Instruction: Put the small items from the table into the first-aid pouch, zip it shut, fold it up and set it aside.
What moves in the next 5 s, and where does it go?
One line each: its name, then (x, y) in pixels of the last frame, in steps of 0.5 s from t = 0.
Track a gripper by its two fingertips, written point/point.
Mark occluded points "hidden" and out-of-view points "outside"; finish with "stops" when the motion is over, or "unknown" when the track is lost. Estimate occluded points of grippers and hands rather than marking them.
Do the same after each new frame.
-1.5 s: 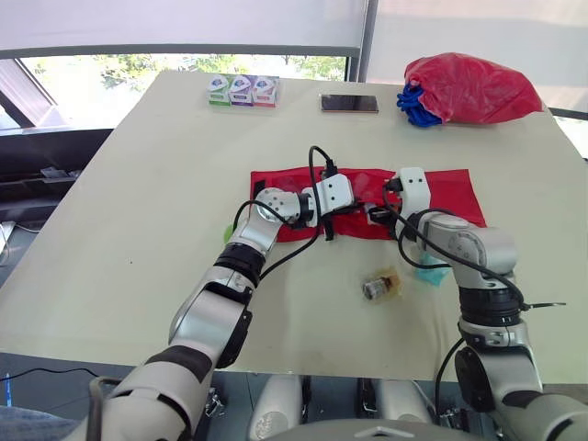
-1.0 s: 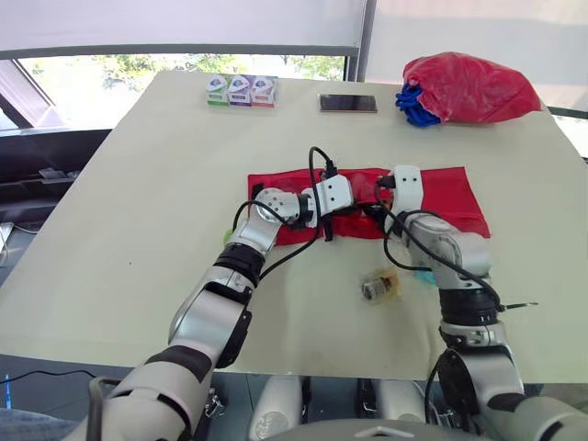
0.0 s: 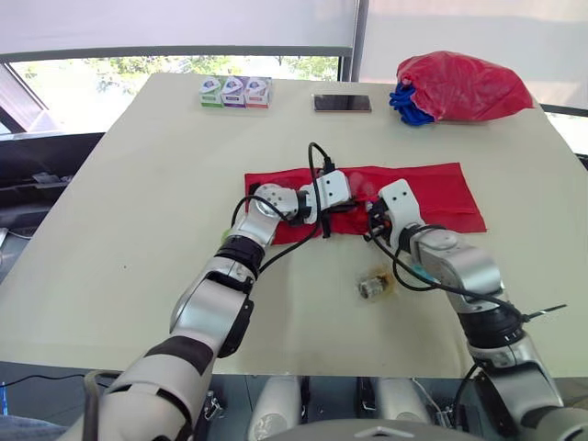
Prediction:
small bottle in yellowish wrapper: (377, 284) (378, 284) (379, 284) (379, 284) (379, 284) (380, 284) (381, 284) (379, 278) (388, 232) (388, 220) (378, 220)
left gripper: (356, 203)/(356, 207) (356, 203)/(356, 207) (355, 203)/(355, 207) (354, 203)/(354, 207) (354, 203)/(354, 207) (356, 205)/(356, 209) (356, 205)/(356, 209) (356, 205)/(356, 209) (358, 208)/(358, 211) (361, 211)/(361, 215) (361, 214)/(361, 218)
right gripper: (367, 208)/(371, 203) (428, 241)/(437, 220) (490, 274)/(502, 237) (552, 307)/(568, 254) (524, 317)/(531, 260) (424, 311)/(428, 264) (390, 305)/(391, 271) (387, 289)/(393, 277) (390, 248)/(397, 240) (386, 233)/(393, 227) (374, 223)/(380, 218)

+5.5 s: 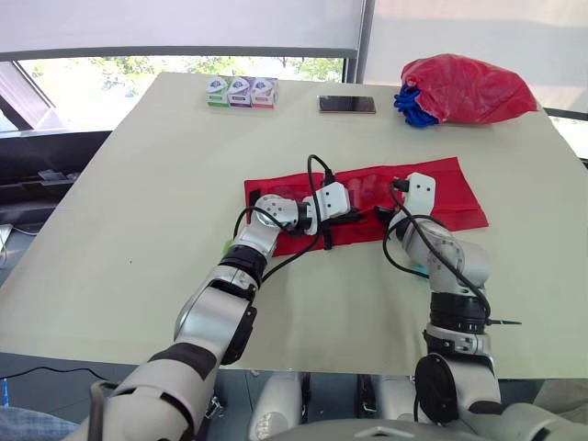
red first-aid pouch: (364, 207) (359, 207) (354, 207) (340, 208) (320, 208) stops
small bottle in yellowish wrapper: hidden hidden hidden (347, 214) (325, 215) hidden hidden hidden hidden hidden hidden
green ring zipper charm: (244, 250) (239, 251) (233, 251) (230, 252) hidden hidden (195, 243) stops
left gripper: (364, 214)/(364, 218) (356, 213)/(356, 217) (348, 213)/(348, 216) (330, 213)/(330, 216) (314, 211)/(314, 219) (346, 201)/(346, 228) (384, 195)/(384, 231) (395, 204)/(395, 220) (397, 208)/(397, 213) (396, 208)/(396, 212) (395, 213)/(395, 216)
right gripper: (374, 211)/(379, 208) (377, 217)/(382, 213) (381, 223)/(386, 219) (412, 239)/(420, 232) (473, 265)/(495, 242) (485, 271)/(517, 238) (489, 273)/(531, 237) (494, 279)/(540, 244) (501, 293)/(548, 260) (482, 290)/(526, 266) (444, 285)/(482, 271)

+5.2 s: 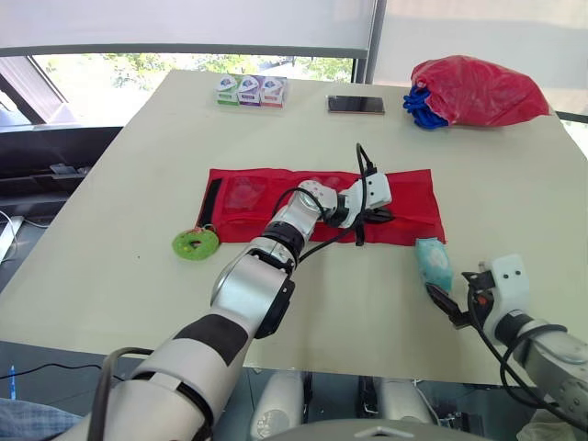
red first-aid pouch: (321, 207) (323, 207) (327, 209) (335, 212) (343, 215) (348, 218) (348, 221) (373, 231) (422, 241) (451, 247) (452, 247)
small white and blue item: hidden hidden hidden hidden hidden hidden hidden (375, 211) (422, 223) (450, 230) (451, 230)
small bottle in yellowish wrapper: hidden hidden hidden hidden hidden hidden hidden (378, 234) (428, 247) (459, 255) (459, 255)
light blue packet: (435, 264) (424, 263) (415, 243) (419, 235) (422, 227) (425, 221) (427, 221) (452, 229) (505, 240) (537, 247) (537, 248)
green ring zipper charm: (195, 243) (196, 244) (199, 244) (204, 245) (208, 245) (211, 246) (211, 246) (231, 247) (278, 261) (307, 269) (308, 270)
left gripper: (395, 216)/(395, 219) (398, 213)/(398, 215) (408, 209)/(408, 213) (416, 214)/(416, 218) (425, 219)/(425, 223) (431, 221)/(432, 230) (409, 209)/(412, 241) (334, 202)/(333, 242) (319, 204)/(323, 241) (317, 210)/(323, 238) (334, 222)/(336, 233)
right gripper: (425, 284)/(461, 274) (429, 278)/(438, 274) (417, 256)/(425, 252) (432, 257)/(452, 254) (447, 258)/(478, 256) (456, 259)/(490, 258) (453, 264)/(461, 261) (489, 276)/(495, 270) (533, 281)/(553, 268) (533, 279)/(563, 255) (470, 265)/(500, 226)

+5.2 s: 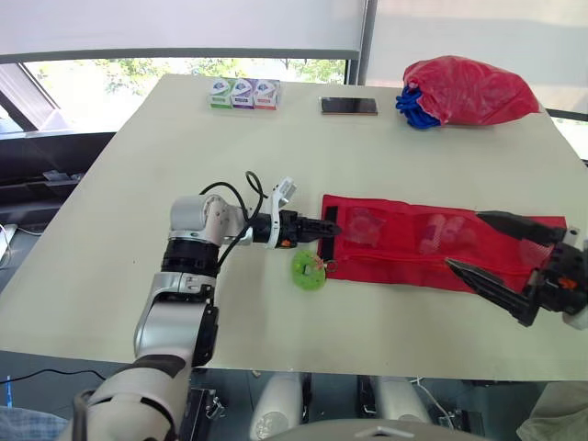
red first-aid pouch: (452, 247) (452, 247) (452, 248) (456, 249) (456, 248) (456, 248) (444, 245) (417, 242) (389, 238) (368, 235) (356, 234)
small white and blue item: (451, 230) (452, 231) (453, 231) (456, 230) (456, 230) (456, 230) hidden hidden hidden (371, 219) (360, 217)
light blue packet: (537, 248) hidden hidden (540, 249) (540, 249) (540, 249) (528, 242) (501, 237) (473, 233) (451, 229) (439, 227)
green ring zipper charm: (309, 270) (314, 274) (320, 277) (323, 278) (323, 276) (333, 272) (372, 247) (437, 251) (502, 254) (530, 256) (511, 256)
left gripper: (341, 227)/(342, 232) (339, 229)/(339, 233) (338, 232)/(338, 235) (339, 236)/(339, 239) (339, 234)/(339, 237) (339, 234)/(339, 237) (326, 238)/(326, 241) (299, 236)/(299, 239) (272, 234)/(272, 237) (251, 234)/(251, 237) (238, 232)/(238, 236)
right gripper: (445, 259)/(475, 214) (431, 261)/(459, 215) (400, 274)/(423, 227) (317, 319)/(329, 270) (307, 320)/(319, 274) (332, 284)/(334, 275) (367, 251)/(373, 246) (434, 255)/(439, 250) (500, 259)/(505, 253) (538, 256)/(558, 256) (514, 248)/(558, 254)

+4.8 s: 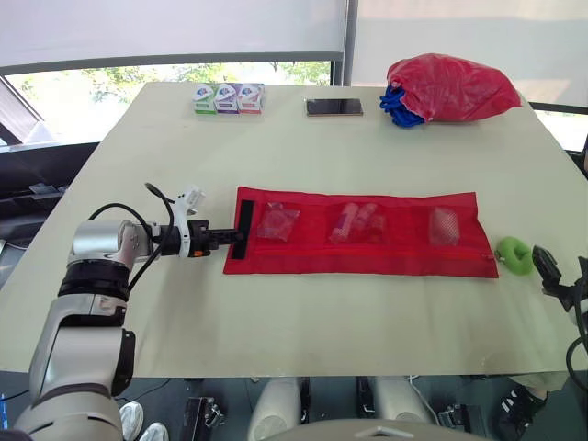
red first-aid pouch: (360, 234) (349, 232) (356, 232) (353, 232) (350, 232) (352, 235) (355, 239) (347, 246) (348, 246) (353, 247) (354, 247)
small white and blue item: (364, 218) (354, 216) (361, 216) (357, 215) (354, 214) (368, 220) (387, 227) hidden hidden hidden hidden
light blue packet: (444, 227) (433, 226) (441, 228) (436, 225) (432, 222) hidden hidden hidden hidden hidden hidden
green ring zipper charm: (514, 255) (505, 256) (514, 263) (509, 259) (503, 255) (473, 230) (437, 199) (340, 243) (348, 295) (350, 296) (352, 297)
left gripper: (244, 235)/(244, 238) (230, 228)/(229, 233) (247, 192)/(261, 220) (278, 201)/(281, 240) (310, 210)/(301, 261) (312, 200)/(306, 251) (308, 186)/(307, 233) (300, 181)/(305, 226) (275, 199)/(289, 231) (250, 229)/(266, 238) (274, 237)/(277, 241)
right gripper: (534, 246)/(579, 257) (484, 252)/(526, 250) (459, 273)/(488, 279) (457, 260)/(474, 261) (455, 246)/(461, 242) (440, 242)/(444, 237) (422, 241)/(426, 236) (380, 275)/(386, 261) (385, 274)/(403, 231) (397, 255)/(413, 204) (391, 255)/(405, 199)

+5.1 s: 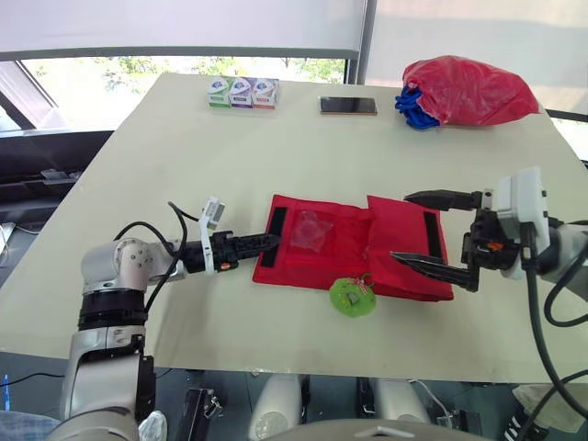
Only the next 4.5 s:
red first-aid pouch: (355, 247) (352, 247) (349, 243) (360, 237) (377, 240) (394, 242) (403, 242) stops
green ring zipper charm: (353, 297) (351, 298) (347, 296) (354, 293) (357, 293) (365, 301) (376, 297) (380, 293) (377, 291) (372, 296)
left gripper: (279, 238)/(279, 242) (274, 243)/(274, 246) (279, 231)/(279, 234) (312, 206)/(312, 209) (349, 201)/(349, 205) (403, 231)/(402, 234) (430, 238)/(429, 242) (440, 236)/(445, 247) (440, 225)/(453, 250) (449, 223)/(457, 251)
right gripper: (390, 255)/(403, 198) (382, 246)/(393, 201) (373, 236)/(378, 223) (372, 241)/(373, 236) (388, 222)/(389, 219) (464, 220)/(466, 217) (502, 240)/(505, 237) (533, 272)/(536, 268) (555, 305)/(556, 302) (552, 311)/(554, 309)

